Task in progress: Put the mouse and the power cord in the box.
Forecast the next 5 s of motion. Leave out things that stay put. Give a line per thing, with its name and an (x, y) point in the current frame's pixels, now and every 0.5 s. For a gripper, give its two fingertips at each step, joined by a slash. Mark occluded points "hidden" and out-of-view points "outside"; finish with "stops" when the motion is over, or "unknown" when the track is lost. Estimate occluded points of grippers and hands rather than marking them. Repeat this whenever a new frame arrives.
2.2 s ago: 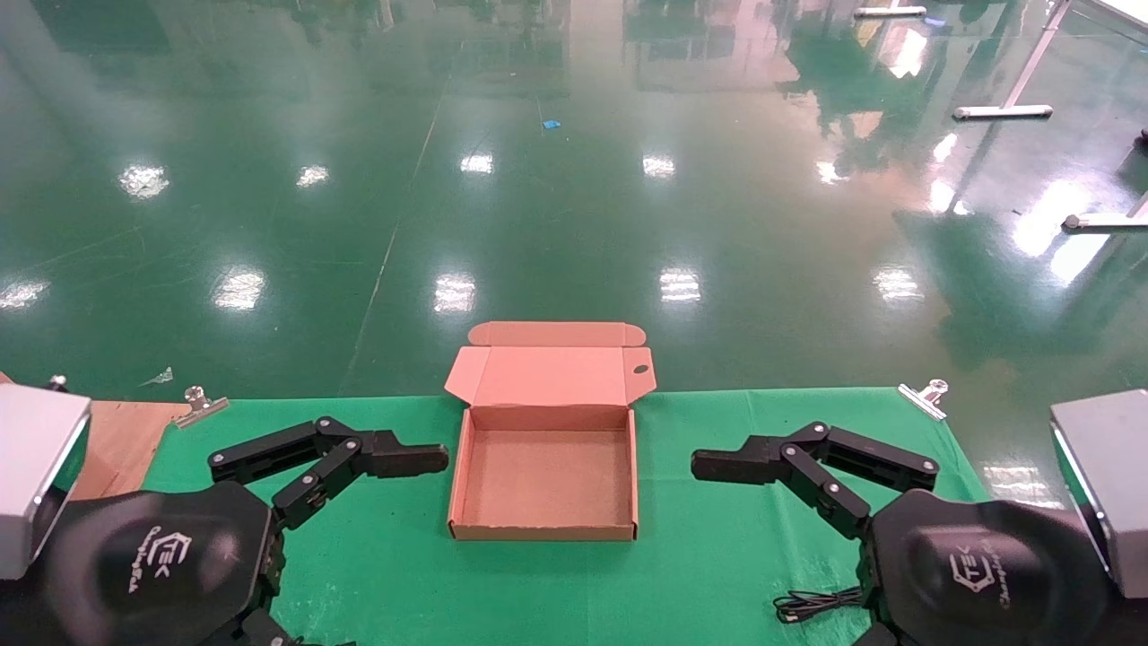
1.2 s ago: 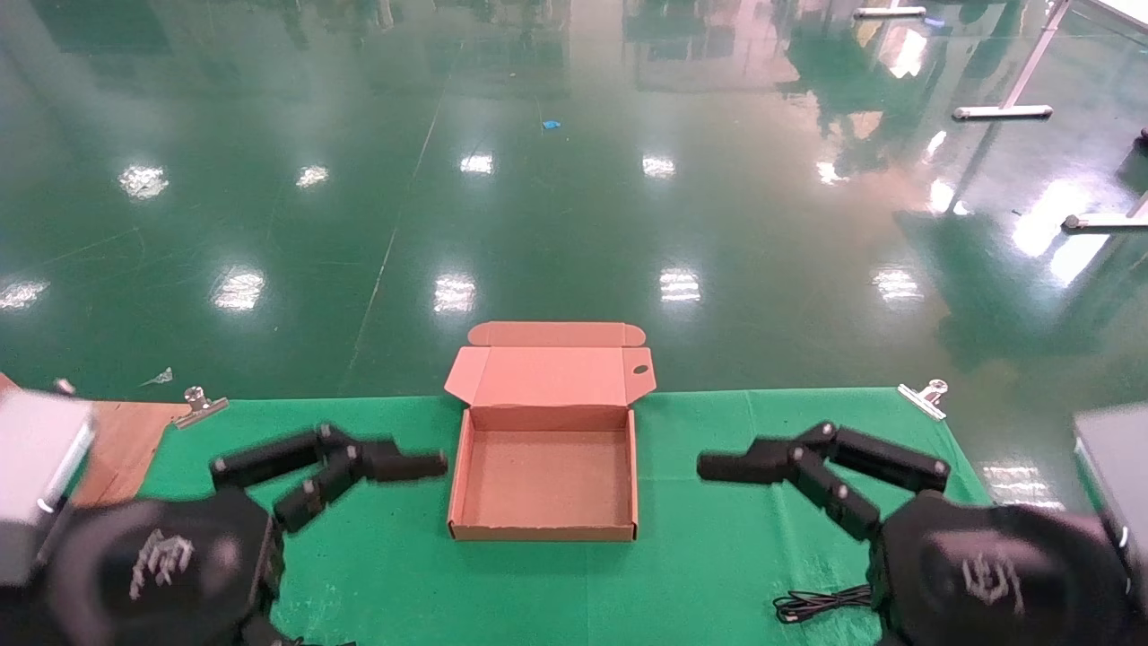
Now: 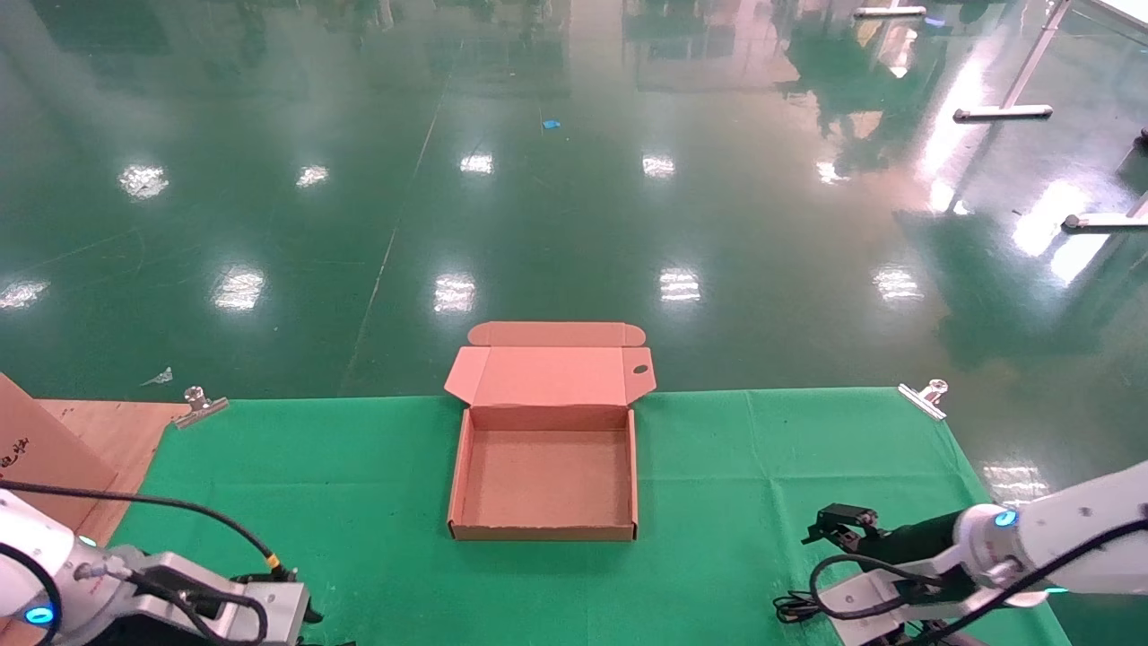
black wired mouse: (920, 635) (920, 635) (920, 635) (920, 635) (920, 635) (917, 631) (904, 613) (832, 525) (686, 382) (690, 388) (694, 394)
black bundled power cord: (283, 644) (283, 644) (283, 644) (283, 644) (283, 644) (280, 644) (277, 633) (307, 538) (417, 368) (447, 360) (477, 351)
robot's left gripper: outside/(331, 639) outside/(314, 630) outside/(305, 625) outside/(303, 631) outside outside outside (338, 562)/(342, 550) (432, 383)/(434, 373) (455, 309)/(456, 299) (478, 342)/(479, 333)
robot's right gripper: (840, 607)/(803, 537) (831, 607)/(795, 542) (831, 609)/(796, 544) (830, 604)/(796, 543) (826, 606)/(801, 560) (816, 598)/(806, 580) (813, 570)/(810, 564) (792, 475)/(789, 470) (670, 347)/(668, 342) (594, 320)/(591, 314) (610, 326)/(608, 320)

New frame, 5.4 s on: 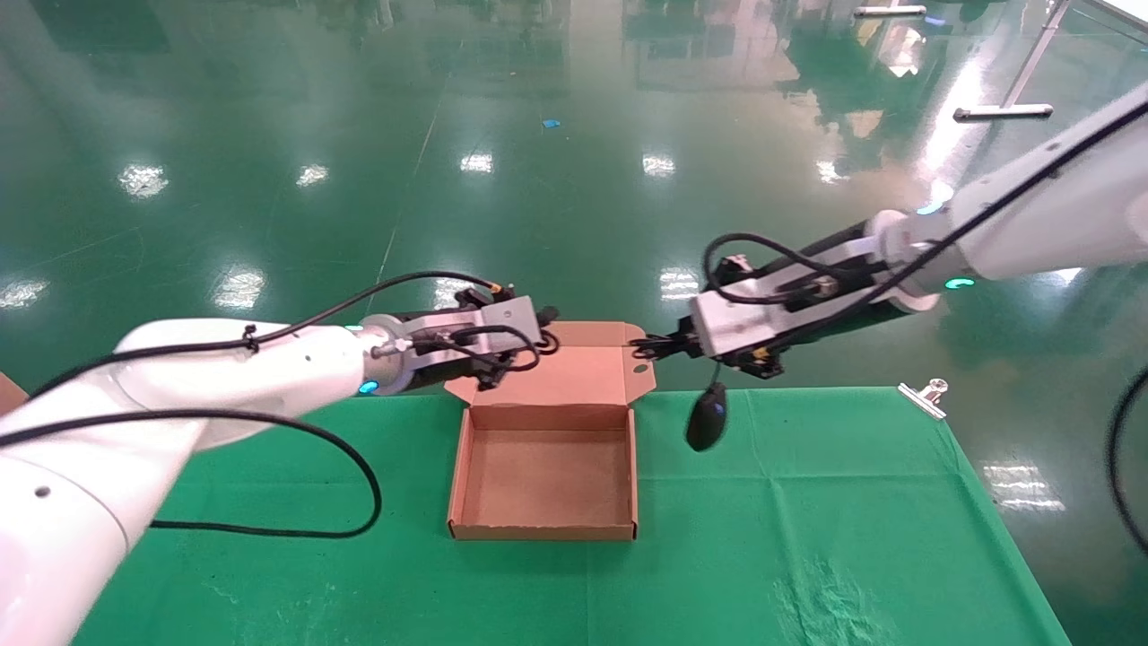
black wired mouse: (698, 398) (717, 421) (714, 432) (678, 433) (606, 407) (529, 456) (527, 474) (531, 483) stops
black bundled power cord: (500, 345) (527, 421) (529, 434) stops
robot's left gripper: (526, 352)/(525, 344) (570, 423)/(569, 415) (557, 432)/(556, 423) (554, 434)/(551, 411) (479, 405)/(466, 359) (366, 415)/(341, 356) (345, 420)/(317, 359) (345, 420)/(317, 359) (344, 420)/(316, 359) (346, 420)/(317, 359) (385, 432)/(353, 370)
robot's right gripper: (666, 341)/(664, 335) (708, 366)/(706, 360) (705, 379)/(704, 373) (689, 379)/(687, 373) (603, 357)/(601, 352) (493, 375)/(491, 370) (478, 415)/(476, 410) (523, 438)/(521, 434) (526, 466)/(524, 460) (530, 472)/(523, 451) (526, 527)/(521, 474)

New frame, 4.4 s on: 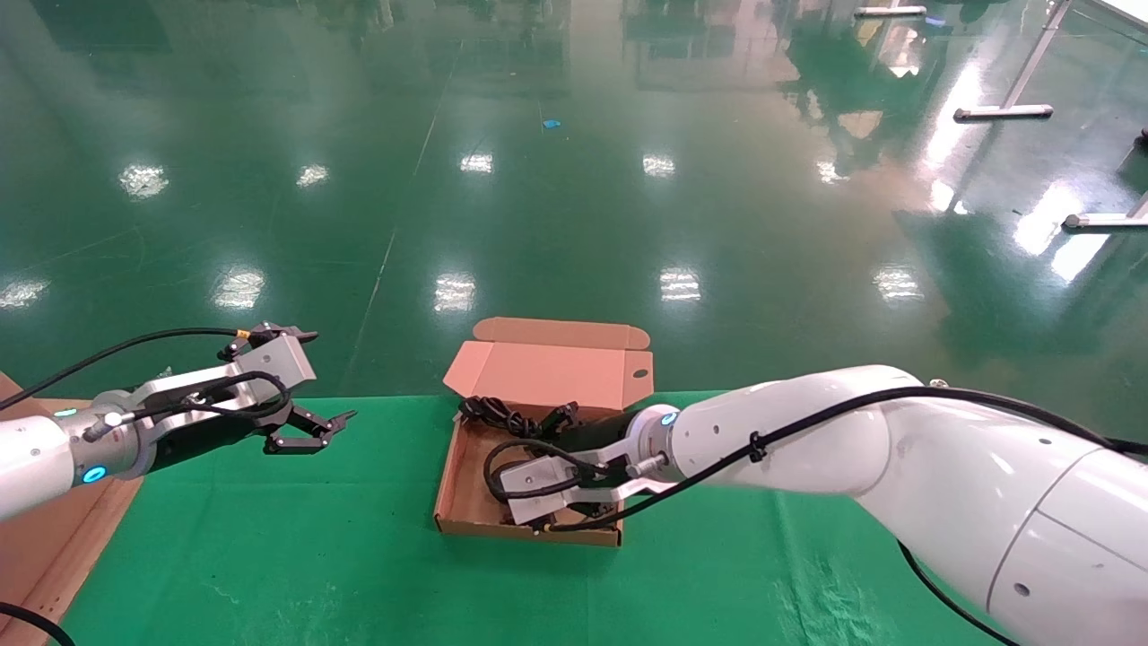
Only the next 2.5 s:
robot's left gripper: (345, 420)/(316, 359) (373, 429)/(342, 367) (427, 444)/(393, 378) (461, 469)/(429, 389) (460, 541)/(440, 426) outside/(428, 491)
robot's right gripper: (529, 469)/(523, 453) (529, 513)/(521, 467) (519, 561)/(529, 484) (542, 560)/(566, 468) (625, 569)/(647, 452) (720, 626)/(725, 465)

